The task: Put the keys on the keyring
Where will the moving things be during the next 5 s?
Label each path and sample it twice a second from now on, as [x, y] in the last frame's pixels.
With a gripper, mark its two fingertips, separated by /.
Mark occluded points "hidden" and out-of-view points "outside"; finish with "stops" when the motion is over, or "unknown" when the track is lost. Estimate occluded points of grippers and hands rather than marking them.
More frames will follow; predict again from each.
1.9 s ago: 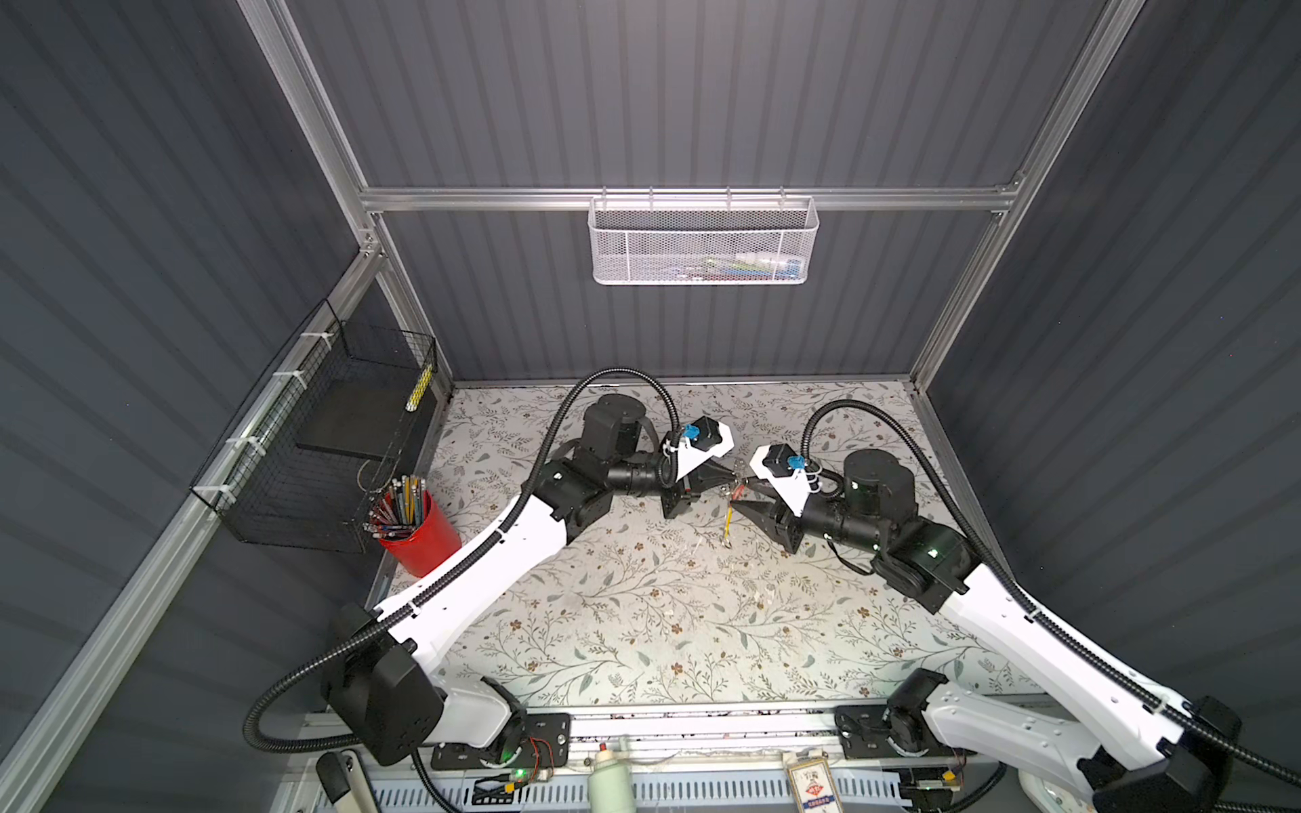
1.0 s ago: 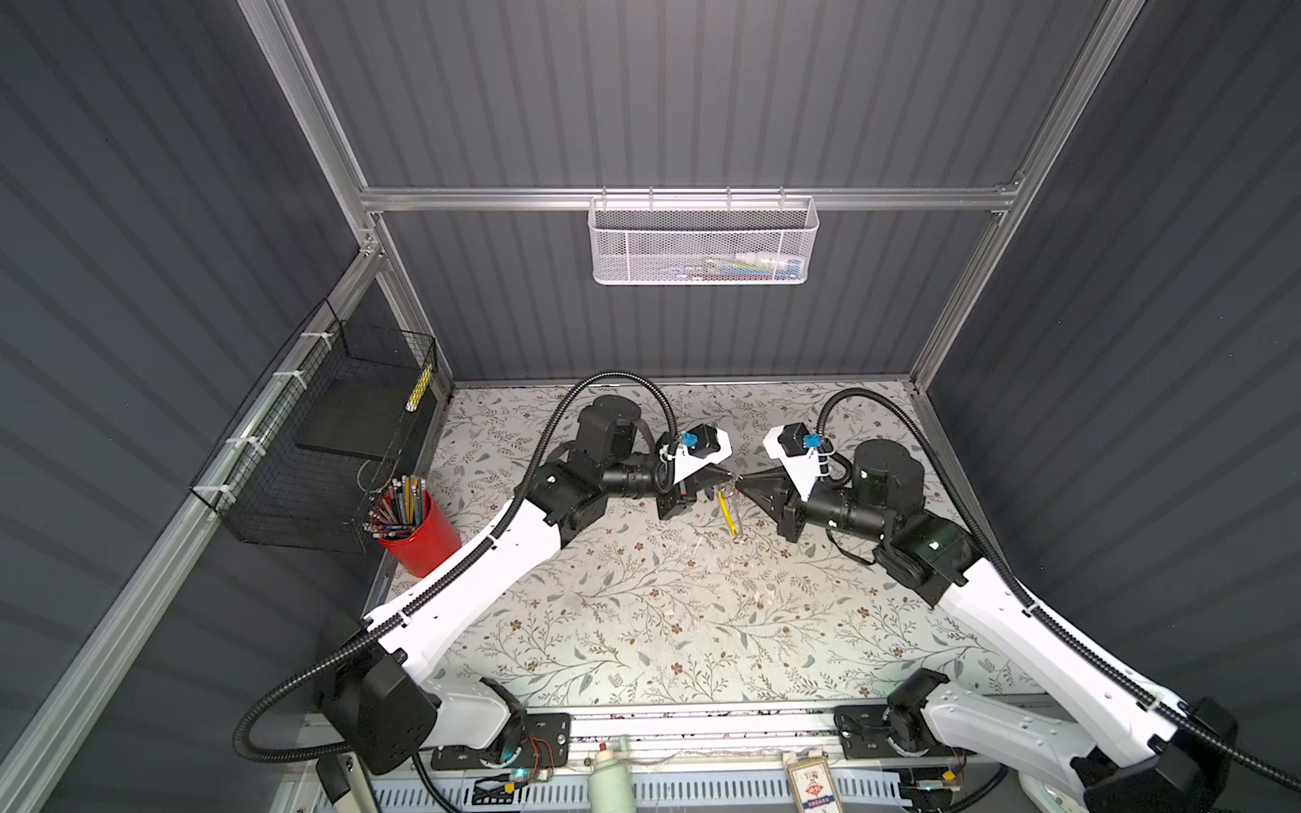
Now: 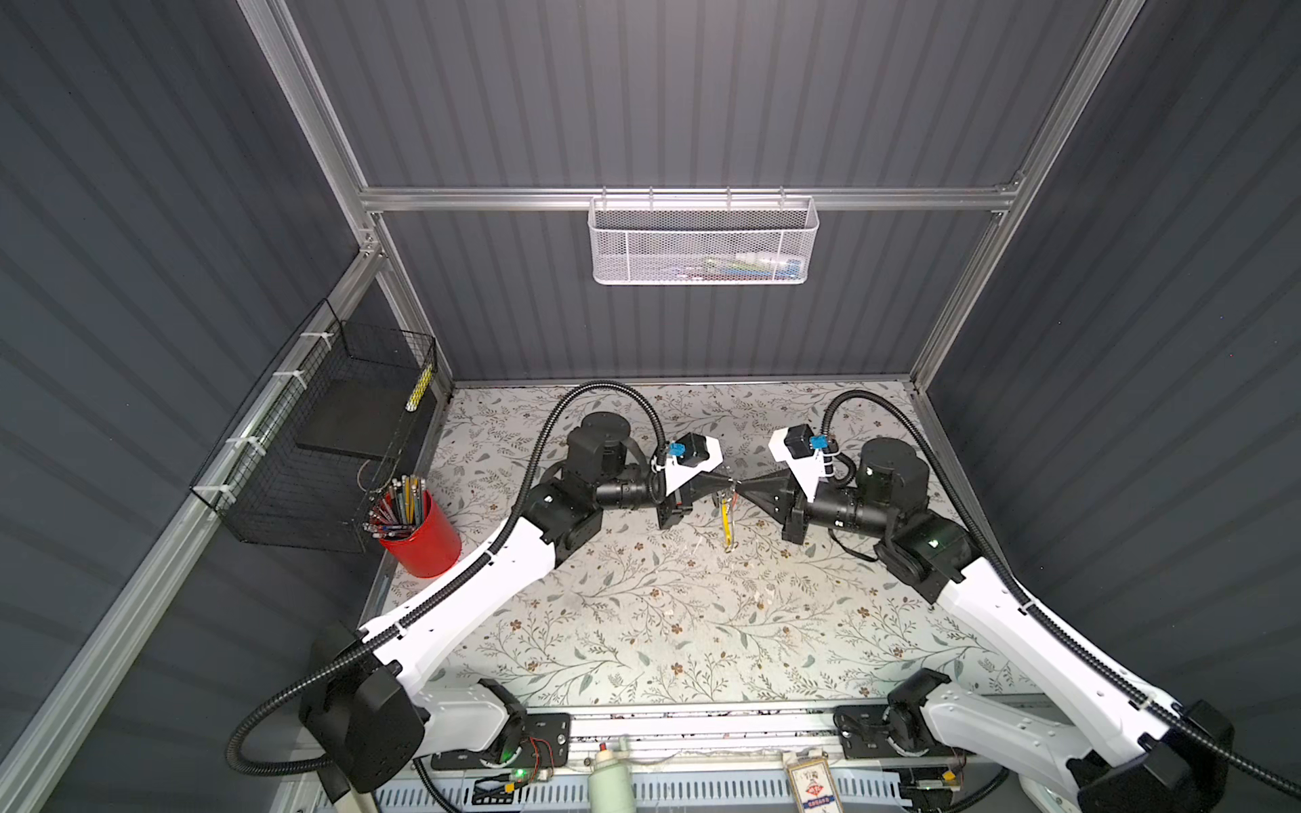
red-headed key: [732, 494] [738, 496] [745, 494] [742, 504] [745, 513] [743, 511] [741, 504] [740, 500] hidden [740, 524] hidden
robot's left gripper: [731, 482]/[731, 482] [732, 483]/[732, 484] [734, 478]/[734, 478] [735, 483]/[735, 483] [737, 488]/[737, 489] [738, 489]/[738, 489] [739, 487]/[739, 488] [728, 451]/[731, 475] [735, 481]/[735, 503] [733, 483]/[732, 499] [734, 498]/[734, 498]
robot's right gripper: [737, 487]/[737, 486] [743, 492]/[744, 492] [743, 507]/[748, 492] [760, 479]/[766, 458] [747, 490]/[750, 472] [738, 495]/[739, 488] [742, 493]/[742, 492] [741, 494]/[741, 494] [737, 498]/[737, 498] stops

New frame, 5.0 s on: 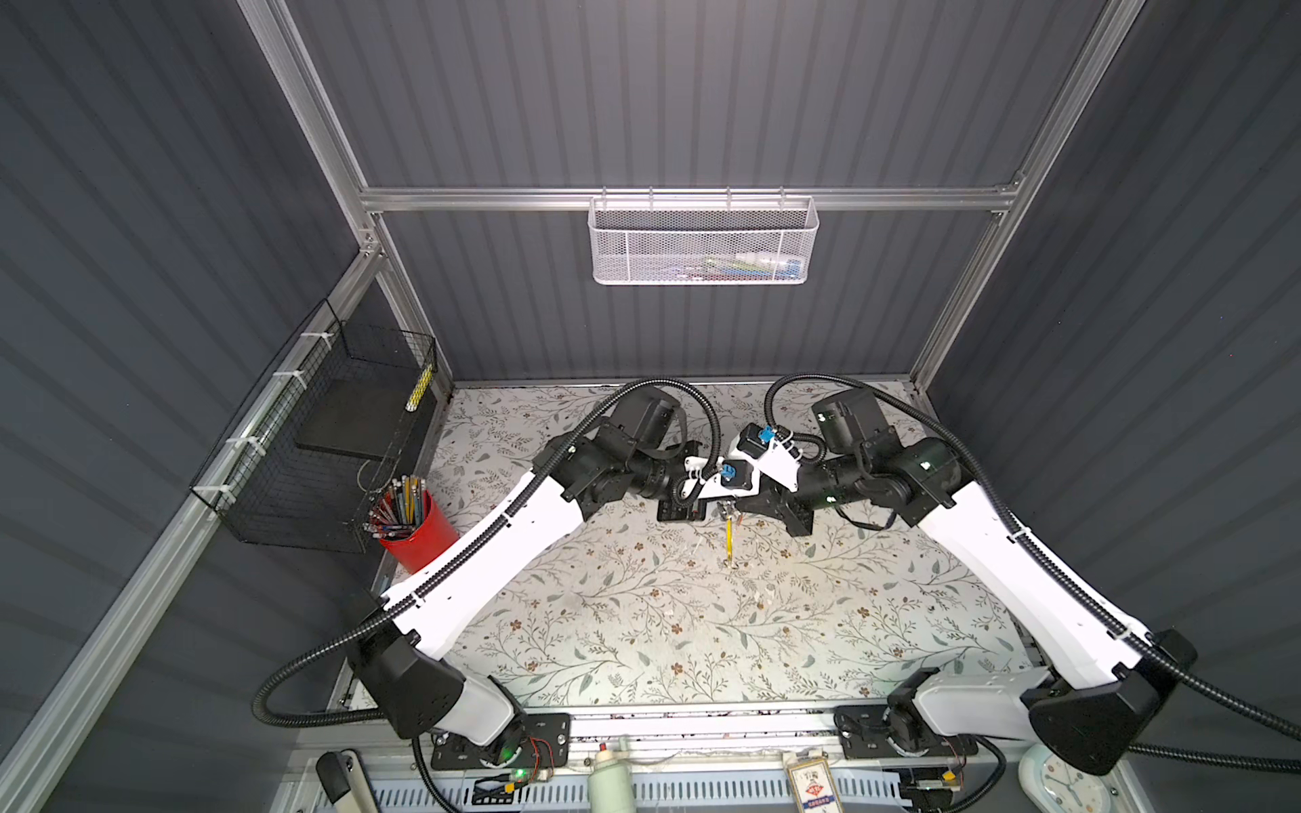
large metal keyring with yellow sleeve: [730, 528] [742, 516] [744, 498] [748, 494] [733, 491] [752, 498] [756, 510] [742, 522] [754, 517] [733, 522] [738, 524]
red-headed key: hidden [756, 510] [750, 484] [750, 470] [750, 466] [744, 486] [752, 480] [750, 478] [753, 496] [758, 505] [762, 510]
key with black tag: [726, 514] [736, 510] [736, 490] [734, 490] [717, 500] [742, 492] [728, 522] [695, 537] [740, 506] [718, 516] [723, 515]
robot's left gripper: [734, 498]/[734, 498] [742, 489]/[742, 489] [753, 465]/[753, 465] [751, 457]/[751, 457] [749, 455]/[749, 455] [748, 464]/[748, 465] [751, 480]/[751, 480] stops
robot's right gripper: [736, 503]/[736, 503] [760, 504]/[774, 480] [754, 482]/[769, 461] [752, 468]/[756, 463] [746, 469]/[747, 467] [769, 484]/[783, 460] [757, 486]/[763, 466] [753, 485]/[754, 481] [767, 489]/[776, 462] [758, 493]/[763, 472] [752, 495]/[754, 483]

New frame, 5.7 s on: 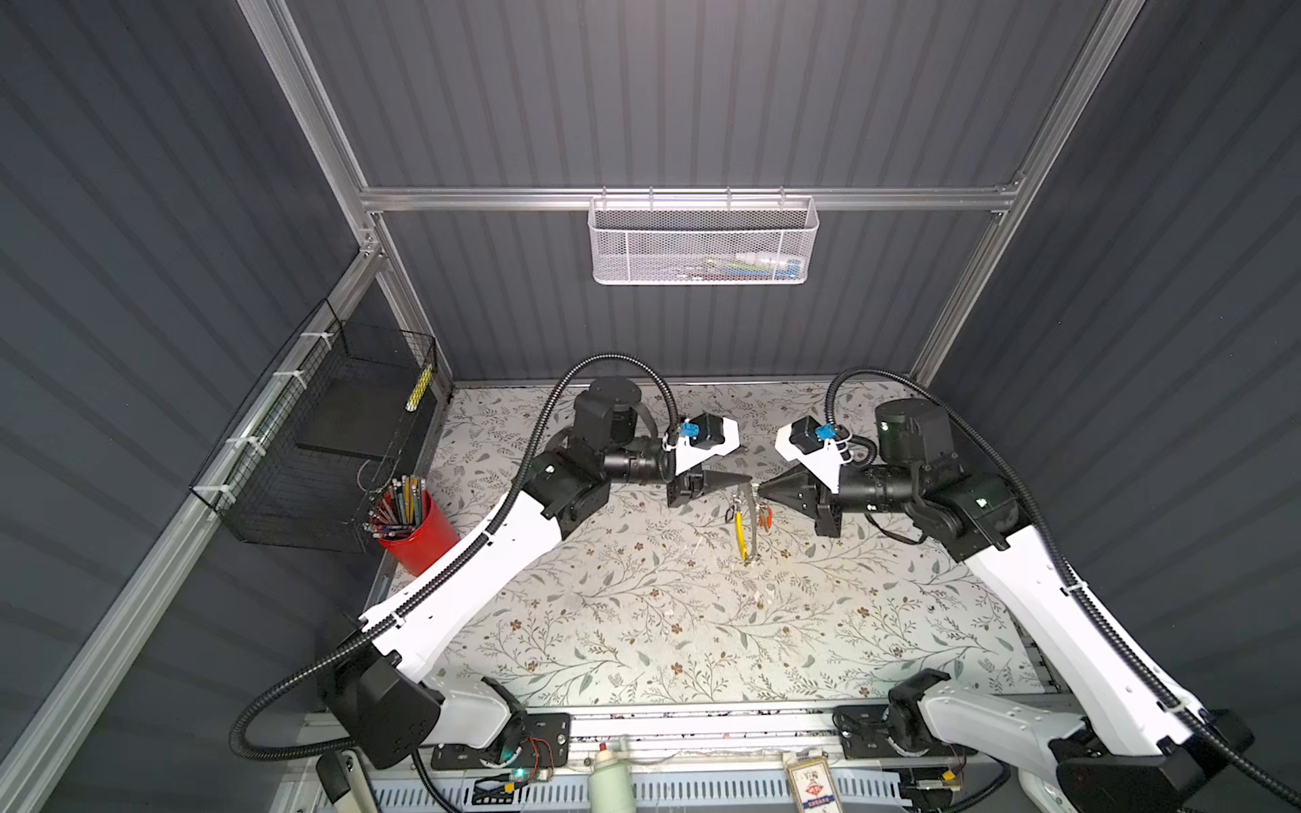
large metal keyring with yellow sleeve: [746, 526] [751, 530] [749, 529] [745, 522] [747, 520] [749, 519] [751, 518] [749, 514] [742, 502] [753, 486] [748, 473]
red-headed key: [766, 516] [761, 518] [759, 515] [757, 508] [761, 513] [762, 512] [762, 510] [759, 504] [750, 486] [764, 468] [763, 457]
key with black tag: [730, 514] [735, 524] [734, 522] [735, 514] [739, 514] [741, 513] [742, 512] [741, 508] [729, 498] [737, 490] [742, 473]
robot's left gripper: [746, 451]/[749, 475] [748, 468]/[749, 491] [749, 475]/[750, 490] [751, 481]/[751, 494] [753, 484]/[753, 486] [756, 483]/[756, 486] [757, 482]/[757, 486] [760, 481]/[760, 481] [749, 467]/[749, 467] [756, 448]/[756, 449] [759, 438]/[759, 438]
robot's right gripper: [758, 491]/[759, 490] [754, 494]/[755, 494] [753, 495]/[753, 494] [755, 489]/[755, 489] [757, 492]/[757, 492] [760, 491]/[760, 490] [760, 488]/[760, 488] [763, 490]/[766, 482] [768, 496]/[780, 475] [758, 477]/[773, 455] [753, 466]/[762, 452]

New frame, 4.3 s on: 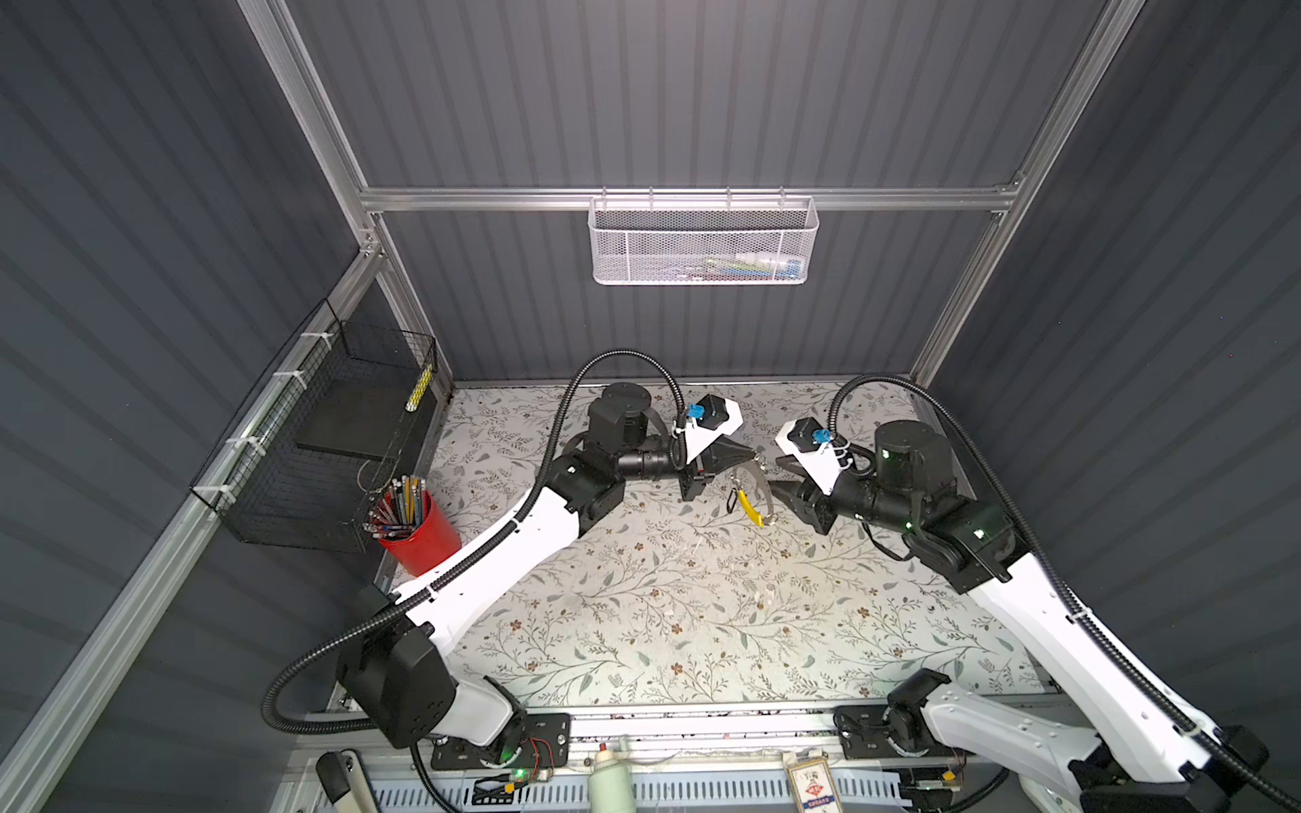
large metal keyring with yellow sleeve: [754, 494] [750, 474] [746, 472] [745, 479] [740, 495] [727, 519] [709, 543] [683, 553] [690, 544] stops
red-headed key: [762, 474] [766, 459] [758, 453] [763, 463] [747, 480] [727, 504] [711, 532] [708, 552] stops
key with black tag: [732, 500] [744, 476] [738, 470] [738, 478] [732, 493] [716, 515] [697, 541] [650, 545] [654, 535] stops
robot's left gripper: [754, 454]/[754, 454] [758, 443]/[758, 443] [759, 434]/[759, 435] [757, 437]/[757, 437] [742, 466]/[742, 466] [724, 488]/[724, 489] [698, 533]/[698, 533] [706, 529]/[706, 530] [666, 493]/[698, 527] [489, 531]/[540, 531] [511, 503]/[556, 503]
robot's right gripper: [763, 482]/[776, 462] [754, 469]/[767, 450] [752, 462]/[754, 459] [746, 466]/[753, 456] [761, 504]/[778, 480] [753, 504]/[774, 480] [754, 513]/[776, 492] [761, 517]/[785, 496] [776, 507]/[813, 487] [843, 514]/[894, 513] [833, 491]/[880, 486]

